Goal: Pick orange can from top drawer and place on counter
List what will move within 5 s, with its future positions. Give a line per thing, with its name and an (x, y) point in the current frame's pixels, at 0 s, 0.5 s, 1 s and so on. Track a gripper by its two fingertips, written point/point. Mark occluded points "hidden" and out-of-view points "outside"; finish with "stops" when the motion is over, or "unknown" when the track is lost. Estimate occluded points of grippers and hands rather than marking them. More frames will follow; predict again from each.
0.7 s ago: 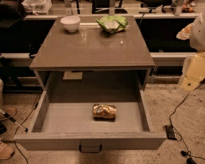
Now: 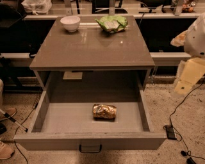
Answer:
orange can: (105, 111) (105, 111) (105, 111) (105, 111) (105, 111) (105, 111) (105, 111) (105, 111) (105, 111) (110, 106) (123, 94)
robot gripper: (176, 95)/(172, 43) (143, 104)/(145, 58) (130, 108)/(133, 65) (121, 111)/(127, 70) (106, 116)/(115, 79) (98, 121)/(107, 89) (95, 124)/(103, 94) (99, 125)/(105, 99) (103, 121)/(107, 103) (111, 114)/(113, 100) (124, 103)/(127, 88)

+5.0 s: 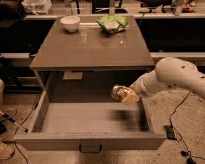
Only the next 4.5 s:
orange can: (123, 94) (126, 88) (135, 72) (142, 52) (141, 37) (129, 36) (122, 37) (118, 40) (113, 42) (114, 42)
robot gripper: (124, 103)/(127, 88) (128, 98)/(130, 83) (136, 81)/(138, 66) (142, 61)/(145, 46) (141, 46)/(143, 32) (129, 44)/(132, 31) (122, 44)/(125, 32) (117, 46)/(121, 34) (113, 47)/(116, 36) (112, 49)/(118, 30)

